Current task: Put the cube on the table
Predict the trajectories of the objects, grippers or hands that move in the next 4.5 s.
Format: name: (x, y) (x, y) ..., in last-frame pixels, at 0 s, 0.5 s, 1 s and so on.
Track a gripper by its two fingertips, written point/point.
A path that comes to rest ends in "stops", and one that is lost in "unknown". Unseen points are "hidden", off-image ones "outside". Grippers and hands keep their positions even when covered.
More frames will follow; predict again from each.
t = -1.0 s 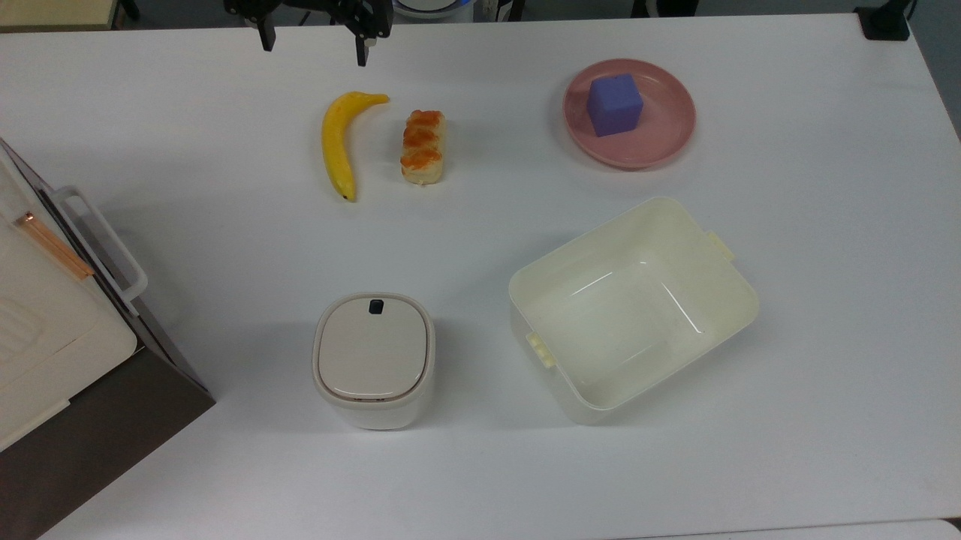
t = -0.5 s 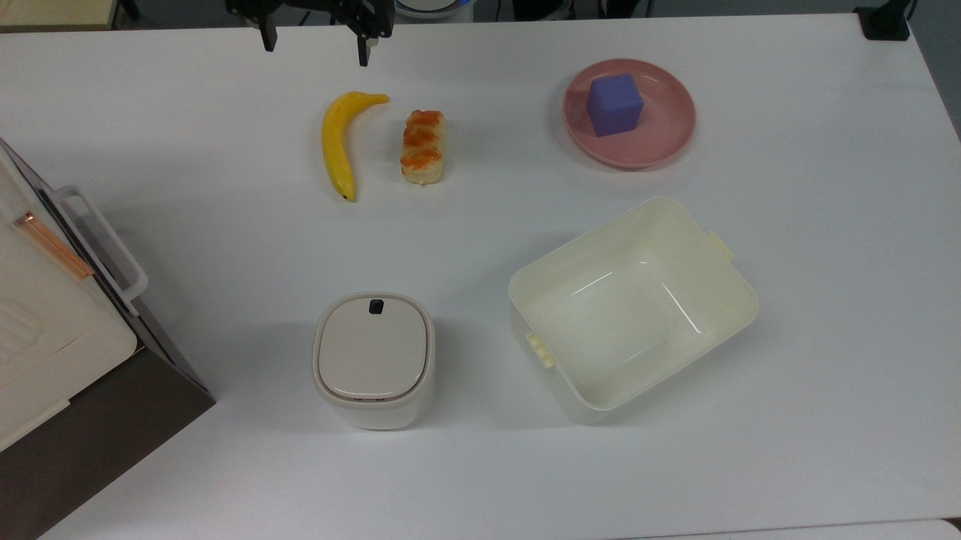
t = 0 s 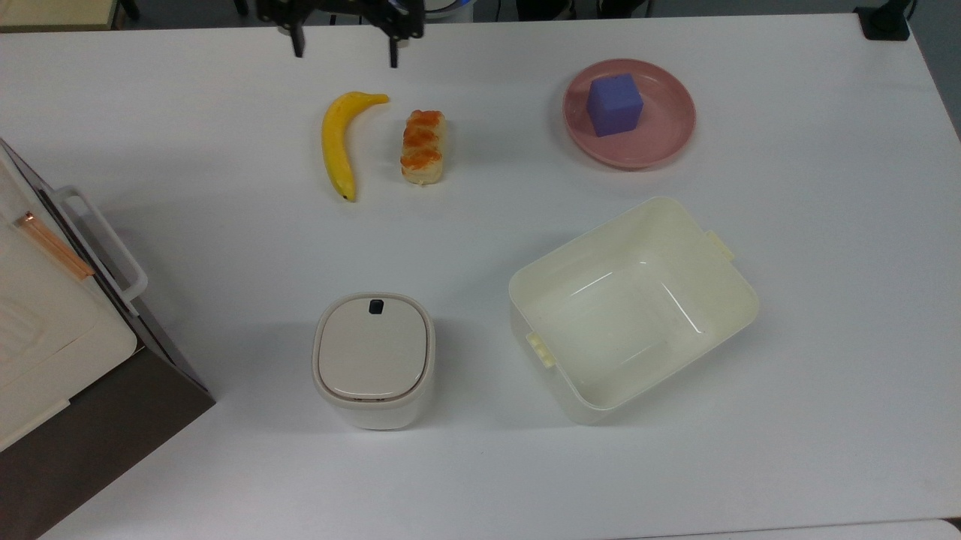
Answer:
blue cube: (614, 105) (614, 105) (614, 105) (614, 105) (614, 105) (616, 104) (563, 119) (420, 166) (362, 248) (360, 251)
gripper: (303, 51)/(388, 61) (438, 71)/(517, 65) (556, 76)/(616, 56) (581, 86)/(631, 62) (598, 103)/(645, 80) (602, 100)/(630, 87) (555, 109)/(587, 98) (390, 162)/(434, 154) (343, 161)/(414, 154) (322, 97)/(402, 102)

